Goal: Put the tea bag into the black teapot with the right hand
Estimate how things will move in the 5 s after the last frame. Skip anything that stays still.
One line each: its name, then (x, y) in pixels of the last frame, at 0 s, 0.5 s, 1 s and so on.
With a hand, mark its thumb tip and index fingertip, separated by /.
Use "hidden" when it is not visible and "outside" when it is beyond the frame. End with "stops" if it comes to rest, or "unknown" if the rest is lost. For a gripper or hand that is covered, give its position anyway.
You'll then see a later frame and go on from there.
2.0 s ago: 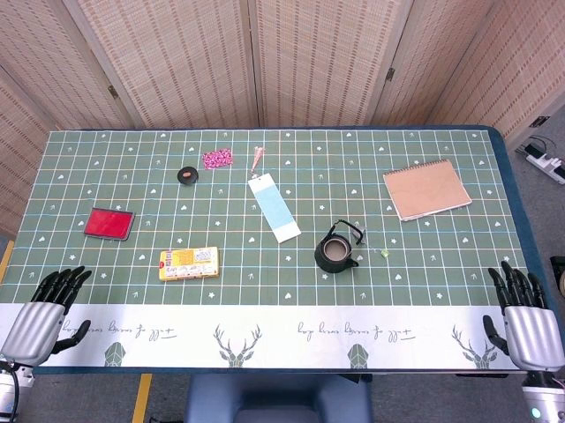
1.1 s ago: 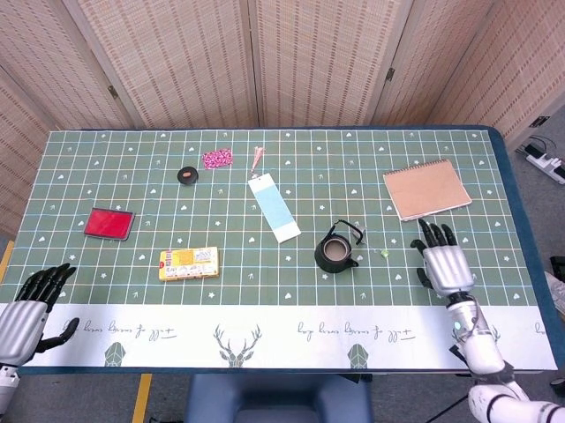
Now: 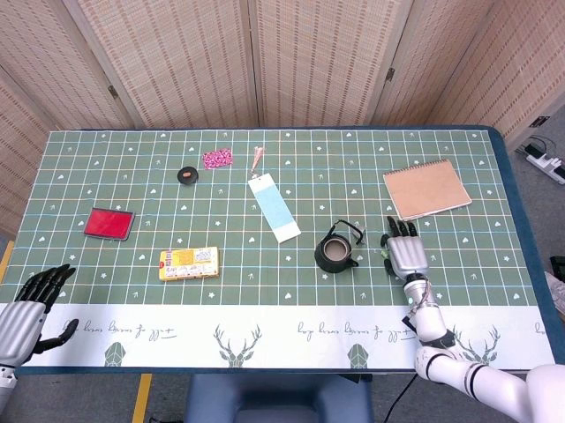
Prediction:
tea bag: (357, 231) (357, 231) (357, 231) (357, 231) (357, 231) (357, 231) (357, 231) (357, 231) (359, 239) (351, 241) (345, 250)
right robot hand: (386, 260)/(382, 244) (386, 259)/(382, 244) (385, 260)/(382, 246) (384, 259)/(382, 247) (386, 258)/(383, 250) (387, 258)/(385, 252) (387, 257)/(386, 253) (388, 253)/(387, 250) (383, 241)/(382, 237) (373, 229)/(372, 225) (363, 224)/(362, 219)

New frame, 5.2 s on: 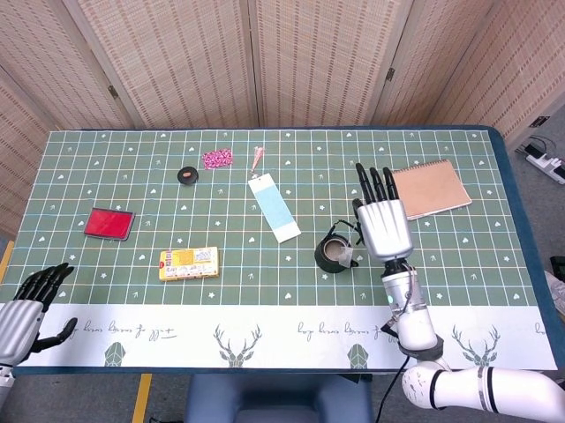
tea bag: (344, 256) (340, 250) (338, 241) (335, 249) stops
left robot hand: (75, 318)/(73, 267) (75, 318)/(73, 267) (75, 319)/(73, 267) (75, 320)/(74, 268) (77, 321)/(75, 269) (71, 319)/(67, 267) (67, 316)/(61, 264) (64, 315)/(57, 263) (61, 314)/(53, 262) stops
right robot hand: (359, 224)/(358, 219) (356, 221)/(354, 216) (350, 216)/(349, 211) (343, 228)/(341, 224) (341, 252)/(338, 248) (332, 280)/(329, 276) (335, 283)/(328, 269) (348, 274)/(340, 255) (351, 276)/(342, 252) (348, 281)/(337, 251) (346, 282)/(335, 252)

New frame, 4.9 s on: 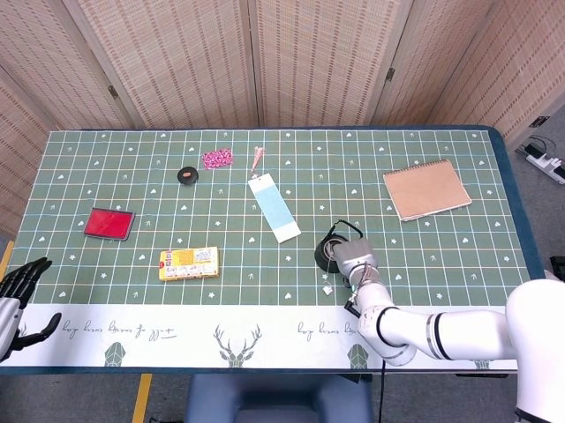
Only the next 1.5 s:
left robot hand: (60, 314)/(51, 262) (61, 313)/(52, 261) (65, 315)/(59, 264) (77, 323)/(74, 271)
right robot hand: (346, 281)/(335, 252) (345, 283)/(335, 253) (358, 282)/(346, 248) (394, 270)/(374, 221)

